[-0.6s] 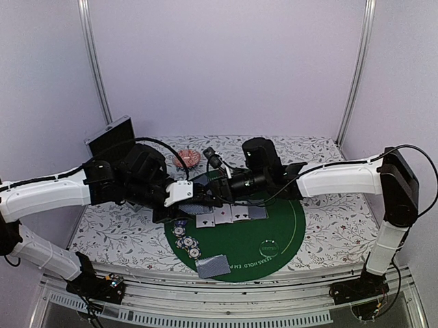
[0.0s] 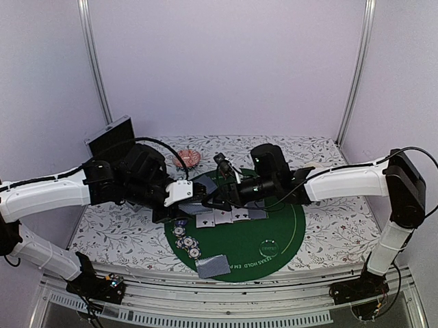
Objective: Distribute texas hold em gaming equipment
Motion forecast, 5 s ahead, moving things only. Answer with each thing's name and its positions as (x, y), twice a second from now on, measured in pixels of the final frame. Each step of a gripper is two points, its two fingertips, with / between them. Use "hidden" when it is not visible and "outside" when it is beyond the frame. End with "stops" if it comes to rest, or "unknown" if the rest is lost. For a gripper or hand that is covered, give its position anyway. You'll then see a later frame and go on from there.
deck of blue-backed cards: (195, 206) (195, 206) (195, 206) (195, 206) (195, 206) (195, 206) (195, 206) (195, 206) (195, 206) (194, 200) (190, 195)
blue-backed playing card: (196, 205) (198, 205) (202, 205) (206, 203) (213, 195) (268, 164) (285, 191) (279, 199) (272, 206) stops
robot's left gripper: (192, 204)/(192, 218) (192, 204)/(192, 218) (192, 204)/(192, 218) (192, 204)/(192, 218) (192, 204)/(192, 218) (192, 203)/(192, 218) (192, 203)/(192, 218) (192, 202)/(192, 217) (191, 202)/(192, 217) (191, 200)/(192, 215) (183, 192)/(187, 204)
robot's right gripper: (203, 203)/(212, 199) (207, 202)/(213, 199) (212, 200)/(216, 199) (217, 199)/(218, 199) (222, 194)/(223, 194) (275, 167)/(276, 167) (290, 196)/(290, 197) (280, 211)/(280, 212) (273, 209)/(274, 215) (278, 209)/(281, 227) (273, 173)/(285, 187)

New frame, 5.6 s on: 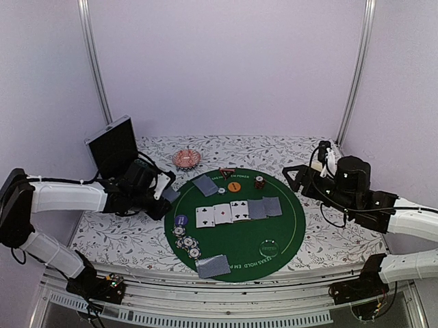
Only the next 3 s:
deck of blue-backed cards: (168, 195) (179, 191) stops
robot's left gripper: (160, 201)/(170, 208) (172, 194)/(182, 199) (168, 193)/(187, 203) (154, 158)/(175, 168) (92, 161)/(117, 158) (92, 176)/(117, 173) (94, 169)/(119, 167)
robot's right gripper: (283, 170)/(299, 176) (294, 168)/(310, 174) (294, 168)/(312, 173) (306, 141)/(328, 146) (355, 152)/(375, 160) (345, 180)/(366, 184) (337, 168)/(358, 168)

